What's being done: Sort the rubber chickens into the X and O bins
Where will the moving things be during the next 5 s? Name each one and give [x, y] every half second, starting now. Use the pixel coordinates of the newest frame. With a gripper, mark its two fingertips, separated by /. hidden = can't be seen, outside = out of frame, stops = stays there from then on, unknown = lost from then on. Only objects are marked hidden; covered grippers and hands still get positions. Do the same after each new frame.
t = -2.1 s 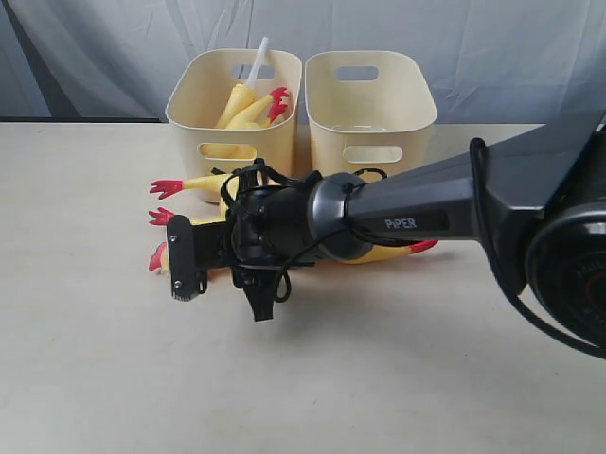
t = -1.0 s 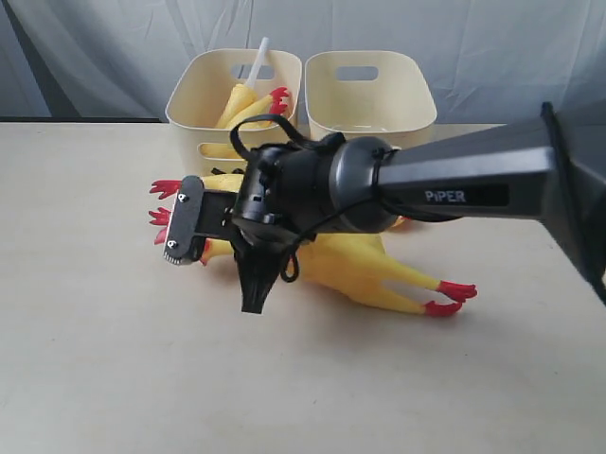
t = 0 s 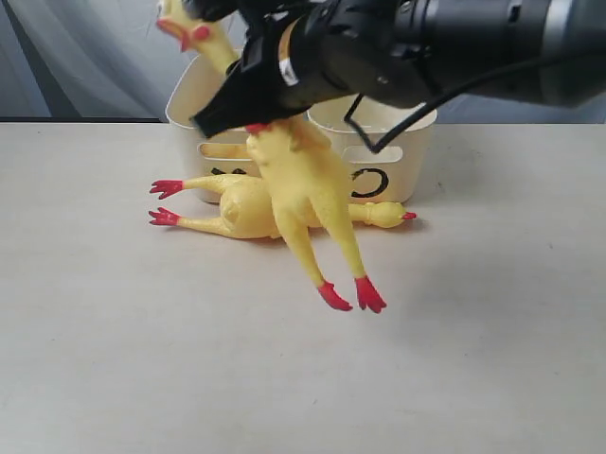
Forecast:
yellow rubber chicken: [289, 156] [343, 85] [394, 36] [398, 17] [394, 25] [385, 50] [376, 76] [373, 82] [373, 89] [378, 95] [381, 99]
robot's right gripper: [241, 93]/[261, 79] outside outside outside outside outside [389, 2]/[405, 3] [383, 21]/[398, 22] [378, 20]/[403, 22] [377, 20]/[403, 21] outside

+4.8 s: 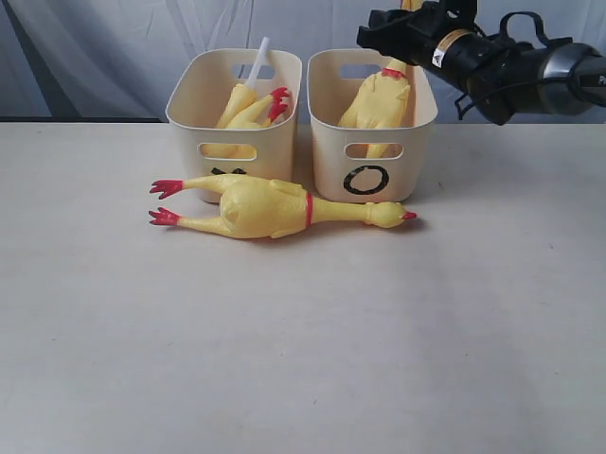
robot's right gripper: [375, 17]/[400, 17] outside [294, 20]/[309, 3] [284, 88]/[299, 69] [307, 155]/[322, 124] [333, 177]/[345, 150] [358, 231]/[363, 205] [340, 224]/[345, 193] [340, 227]/[346, 193] [339, 230]/[344, 197] [348, 221]/[350, 206]

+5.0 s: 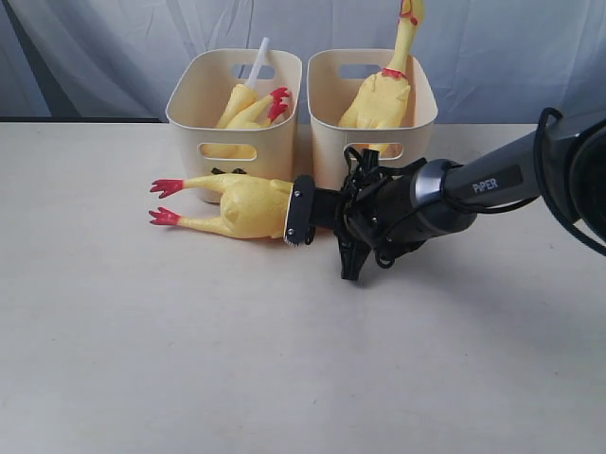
yellow rubber chicken: [273, 208] [275, 209] [243, 219] [224, 194] [217, 139] [289, 57] [367, 7] [381, 33] [381, 45] [382, 57] [384, 78]
robot's right gripper: [348, 223]/[350, 205] [350, 219]/[351, 207] [325, 223]/[326, 210] [315, 213]/[317, 201] [313, 192]/[319, 179] [374, 139]/[386, 130] [411, 66]/[425, 61] [427, 100]/[440, 94] [415, 112]/[427, 107] [423, 113]/[435, 107] [420, 138]/[431, 132]

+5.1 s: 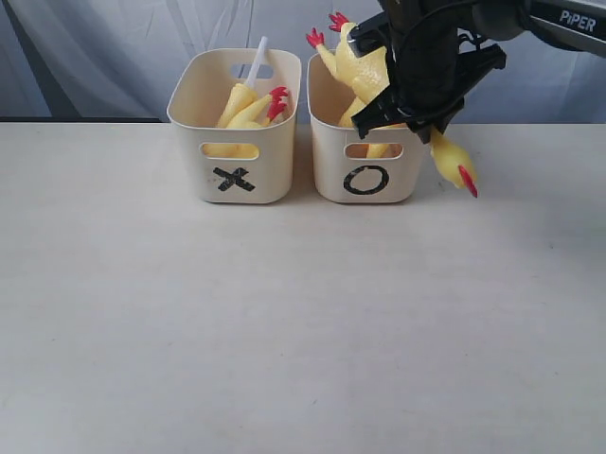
yellow rubber chicken: [384, 83] [385, 84] [382, 96] [379, 100] [377, 102] [377, 110] stops
robot's right gripper: [424, 136]/[435, 130] [426, 137]/[437, 131] [418, 141]/[438, 130] [418, 140]/[438, 130] [402, 129]/[433, 115] [395, 108]/[448, 86] outside outside outside stops

